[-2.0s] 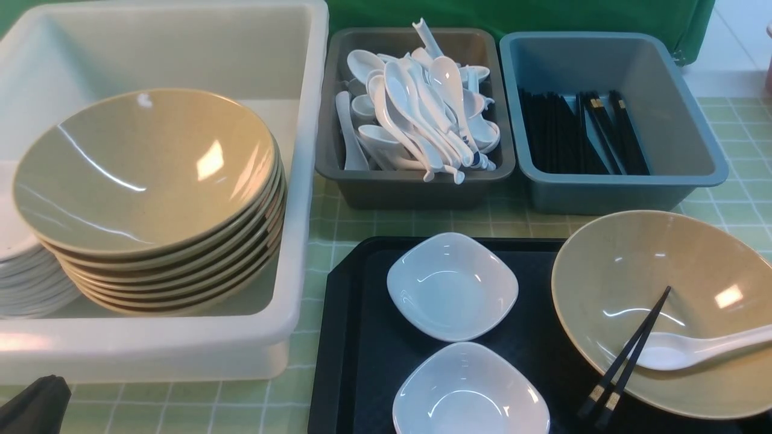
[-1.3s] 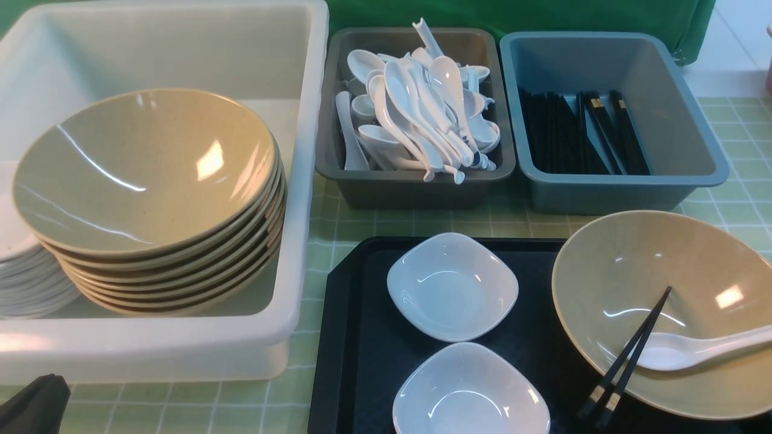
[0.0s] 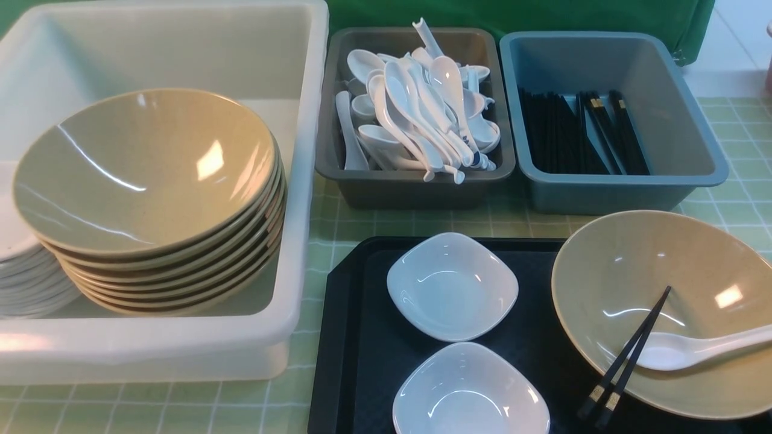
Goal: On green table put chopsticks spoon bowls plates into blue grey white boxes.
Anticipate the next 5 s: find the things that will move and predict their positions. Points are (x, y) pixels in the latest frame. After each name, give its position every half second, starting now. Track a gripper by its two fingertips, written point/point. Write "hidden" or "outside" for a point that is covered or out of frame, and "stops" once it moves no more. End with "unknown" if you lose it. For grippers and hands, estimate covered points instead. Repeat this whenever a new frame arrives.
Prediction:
pair of black chopsticks: (626, 359) (626, 359) (626, 359) (626, 359) (622, 358) (643, 339) (663, 321) (620, 187) (583, 104) (580, 135) (580, 135)
robot's left gripper: outside (49, 232)/(49, 232) (264, 326)/(264, 326) (272, 333)/(272, 333) (272, 333)/(272, 333) (272, 333)/(272, 333) (274, 333)/(274, 333) (295, 326)/(295, 326) (303, 323)/(303, 323) (309, 358)/(309, 358) outside
robot's right gripper: outside outside (639, 307)/(676, 319) (608, 328)/(650, 346) (606, 332)/(638, 346) (621, 343)/(627, 346) (621, 305)/(627, 307) (595, 122)/(599, 125) (567, 77)/(570, 80) (583, 63)/(611, 76) (648, 194)/(662, 158)

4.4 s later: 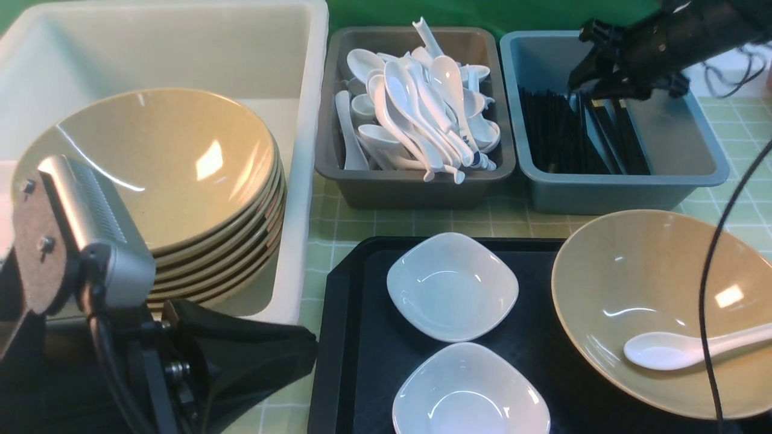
white soup spoon: (696, 347) (696, 347) (696, 347) (696, 347) (642, 277) (551, 159) (461, 42) (451, 71) (448, 82) stops
robot's left gripper: (308, 349)/(308, 349) (323, 409)/(323, 409) outside outside outside outside (285, 392)/(285, 392) (287, 378)/(287, 378) (293, 363)/(293, 363) (351, 351)/(351, 351) (442, 281)/(453, 287)
robot's right gripper: (573, 78)/(594, 92) (618, 115)/(645, 92) (735, 325)/(724, 278) (724, 354)/(708, 312) (729, 352)/(724, 338) (619, 233)/(622, 221) (446, 39)/(456, 38) (425, 63)/(451, 64) outside (573, 234)/(607, 203) (765, 345)/(769, 343)

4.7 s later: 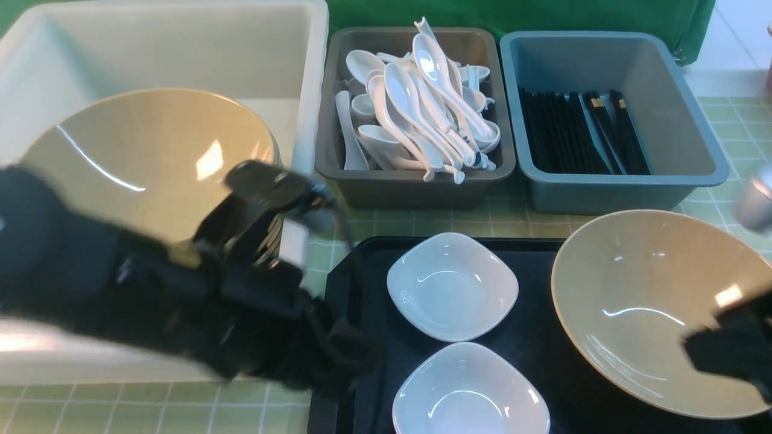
large beige bowl: (677, 313) (677, 313) (677, 313) (680, 342) (581, 193) (217, 105) (190, 124) (162, 144) (140, 159) stops
robot's left gripper: (368, 358)/(368, 358) (507, 255)/(538, 268) (542, 266)/(589, 278) (587, 280)/(588, 280) (476, 111)/(477, 111) (96, 83)/(98, 83) (33, 145)/(35, 144) (16, 203)/(59, 181) outside/(68, 125) (265, 308)/(305, 338) (271, 307)/(307, 334)
robot's right gripper: (685, 346)/(717, 325) (749, 346)/(751, 346) (756, 354)/(758, 353) (767, 348)/(769, 347) (752, 263)/(754, 259) (541, 201)/(543, 193) (436, 269)/(440, 261) (410, 297)/(418, 288) (515, 227)/(536, 222) (488, 282)/(516, 279) (488, 289)/(515, 287)

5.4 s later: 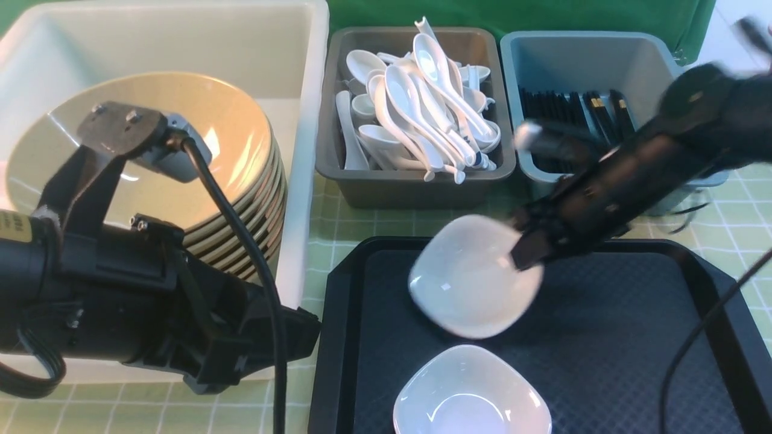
small white dish: (475, 276) (599, 310) (610, 368) (610, 368) (611, 369) (618, 375) hidden hidden hidden hidden (0, 205)
robot's left gripper: (271, 308)/(308, 334) (270, 310)/(307, 336) (272, 302)/(310, 326) (362, 239)/(401, 251) (538, 288)/(575, 315) (587, 340)/(598, 349) (555, 186)/(556, 187) (124, 59)/(126, 59) outside outside outside
robot's right gripper: (515, 260)/(519, 260) (649, 318)/(653, 319) (654, 360)/(674, 363) (691, 329)/(731, 315) (734, 382)/(769, 341) (763, 392)/outside (723, 392)/(757, 340) (568, 250)/(569, 242) (401, 326)/(402, 322) (413, 320)/(414, 314) (467, 298)/(469, 293)

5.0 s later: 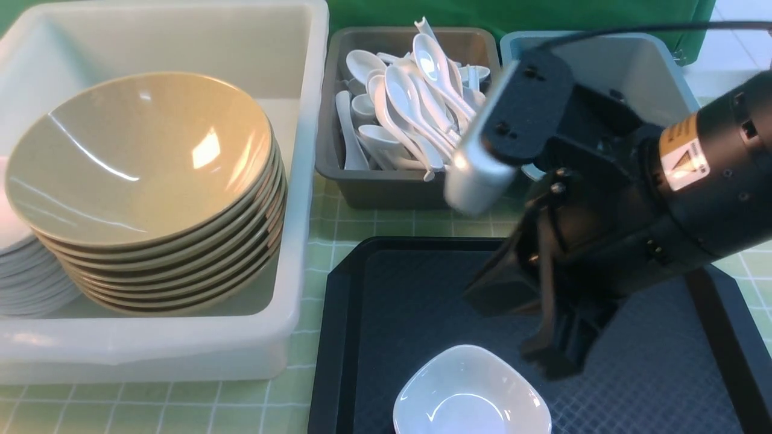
small white dish: (472, 406) (472, 406) (472, 406) (472, 407) (465, 379) (353, 223) (8, 81) (1, 174) (0, 199) hidden hidden
robot's left gripper: outside (31, 111)/(110, 106) (397, 296)/(445, 333) (417, 362)/(459, 393) (429, 398)/(430, 399) (336, 179)/(337, 180) outside outside outside outside (161, 84)/(197, 82)
robot's right gripper: (474, 296)/(477, 291) (594, 294)/(596, 287) (680, 372)/(682, 363) (697, 405)/(699, 395) (697, 407)/(699, 395) (664, 344)/(666, 331) (612, 320)/(616, 307) (600, 322)/(604, 308) (600, 323)/(604, 306) (664, 166)/(676, 155) outside

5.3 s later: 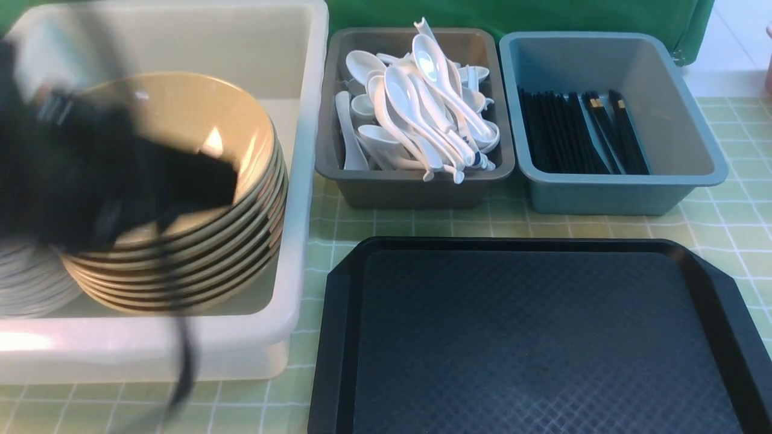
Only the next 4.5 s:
robot's left gripper: (222, 179)/(225, 181) outside outside (30, 430)/(30, 430) (49, 372)/(49, 372) (65, 391)/(65, 391) stops

